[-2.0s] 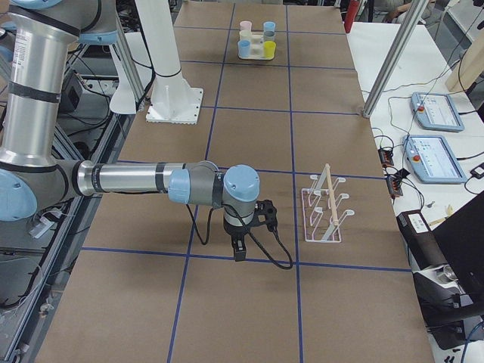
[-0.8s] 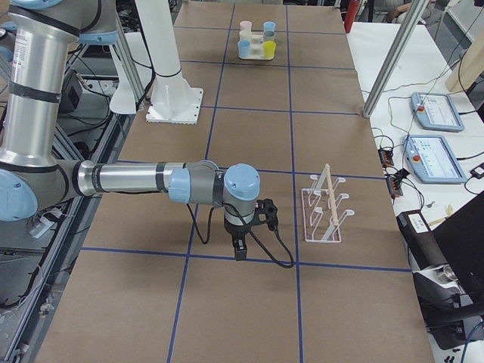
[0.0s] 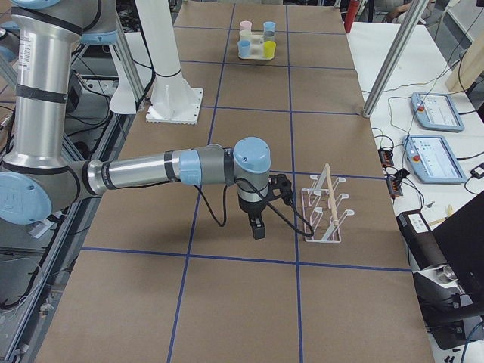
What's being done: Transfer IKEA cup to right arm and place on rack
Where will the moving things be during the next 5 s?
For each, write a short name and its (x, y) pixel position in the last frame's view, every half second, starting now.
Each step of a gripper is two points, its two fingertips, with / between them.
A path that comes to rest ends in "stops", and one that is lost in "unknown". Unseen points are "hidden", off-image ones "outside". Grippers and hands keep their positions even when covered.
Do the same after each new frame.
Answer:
robot's left gripper: outside outside outside outside outside/(280, 5) (284, 6)/(276, 14) (280, 14)/(273, 22) (278, 19)/(271, 26) (276, 24)/(275, 25) stops
robot's right gripper: (250, 210)/(258, 234) (261, 185)/(272, 207) (267, 165)/(279, 187) (262, 147)/(273, 168) (260, 132)/(268, 152) stops

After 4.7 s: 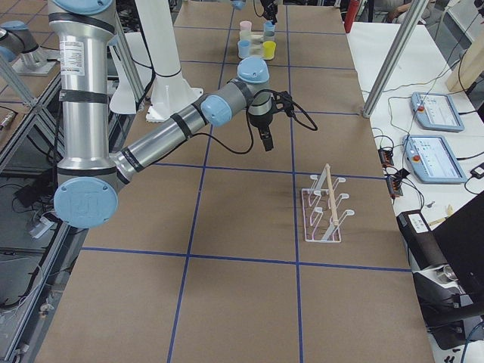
light blue cup: (269, 28) (269, 28) (270, 28) (271, 26) (272, 25) (276, 18) (281, 10) (276, 10) (268, 12) (260, 17) (257, 24)
robot's left gripper: (276, 24)/(274, 26) (276, 25)/(273, 27) (275, 26)/(273, 28) (274, 27)/(274, 27) (275, 24)/(274, 24) (283, 9)/(283, 9) (285, 4)/(285, 4) outside (272, 7)/(272, 7) (263, 17)/(263, 16) (261, 23)/(261, 22)
robot's right gripper: (262, 131)/(268, 149) (263, 132)/(269, 150) (263, 132)/(270, 150) (263, 132)/(270, 150) (263, 131)/(270, 150) (266, 126)/(273, 145) (270, 110)/(280, 127) (275, 104)/(288, 120) (269, 91)/(285, 103) (256, 73)/(272, 82) (241, 60)/(258, 68)

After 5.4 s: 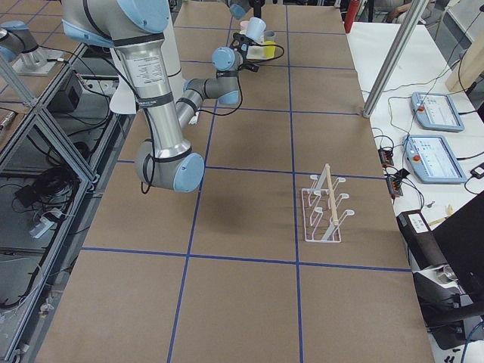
light blue cup: (255, 30) (253, 36) (252, 41) (252, 45) (252, 47) (252, 48) (252, 48) (252, 48) (252, 48) (255, 50) (261, 52)
robot's left gripper: (258, 31)/(258, 31) (253, 39)/(253, 38) (251, 44)/(251, 44) (251, 47)/(251, 47) (251, 49)/(251, 49) (251, 50)/(251, 49) (251, 50)/(251, 50) (250, 50)/(250, 50) (250, 50)/(250, 50) (250, 52)/(250, 42) (258, 46)/(257, 37)
robot's right gripper: (237, 59)/(254, 67) (237, 57)/(254, 64) (237, 56)/(254, 63) (237, 55)/(254, 62) (238, 55)/(254, 61) (238, 55)/(253, 61) (238, 55)/(253, 61) (239, 55)/(253, 60) (240, 55)/(252, 60) (240, 55)/(253, 60) (251, 59)/(263, 64)

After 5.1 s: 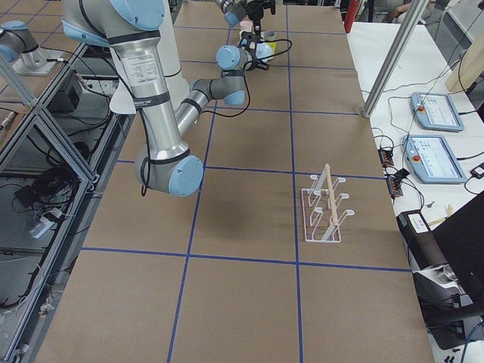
light blue cup: (262, 53) (283, 75) (304, 98) (324, 129) (343, 160) (349, 173) (350, 181) (351, 187) (351, 191) (350, 193) (348, 195)
robot's left gripper: (260, 45)/(258, 37) (267, 39)/(263, 35) (270, 31)/(264, 29) stops
robot's right gripper: (254, 62)/(267, 66) (275, 79)/(288, 83) (299, 107)/(315, 107) (324, 140)/(342, 133) (343, 173)/(360, 163) (345, 185)/(361, 176) (346, 190)/(362, 181) (349, 196)/(364, 186) (349, 201)/(364, 192) (347, 202)/(362, 193) (346, 203)/(360, 194)

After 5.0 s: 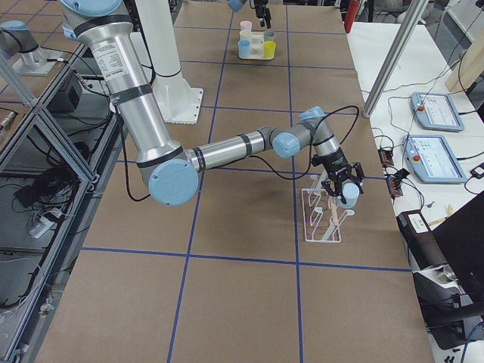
robot's left gripper: (269, 29)/(263, 28) (269, 30)/(263, 28) (269, 30)/(263, 28) (269, 30)/(263, 28) (270, 29)/(264, 27) (274, 20)/(266, 22) (275, 13)/(266, 17) (278, 13)/(271, 20) (278, 24)/(271, 31) (275, 31)/(268, 37) (271, 36)/(271, 36)
robot's right gripper: (346, 203)/(361, 194) (345, 202)/(359, 193) (343, 200)/(359, 190) (342, 195)/(362, 181) (335, 170)/(356, 155) (308, 143)/(331, 135) (285, 109)/(303, 114) (272, 93)/(288, 101) stops

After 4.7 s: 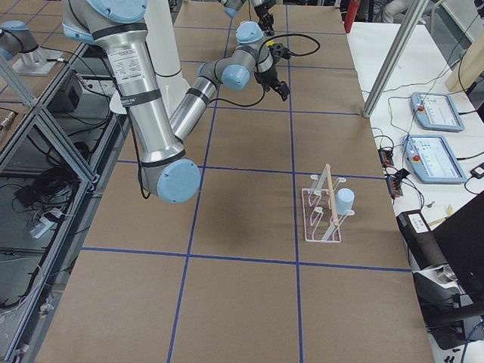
grey cup: (269, 37) (269, 36) (273, 23) (276, 9) (271, 5) (265, 9) (259, 22) (256, 31) (254, 37) (254, 40) (253, 42)
robot's left gripper: (274, 33)/(269, 37) (269, 37)/(269, 37) (275, 22)/(275, 22) (280, 3)/(280, 3) outside (268, 10)/(268, 10) (261, 25)/(261, 25) (256, 36)/(256, 36) (255, 41)/(255, 40) (253, 45)/(253, 45) (253, 47)/(253, 47)
robot's right gripper: (269, 91)/(285, 99) (269, 91)/(285, 99) (269, 91)/(285, 99) (266, 85)/(282, 92) (258, 74)/(275, 81) (250, 65)/(267, 70) (243, 58)/(260, 63) (240, 56)/(257, 60) (240, 53)/(257, 58) stops

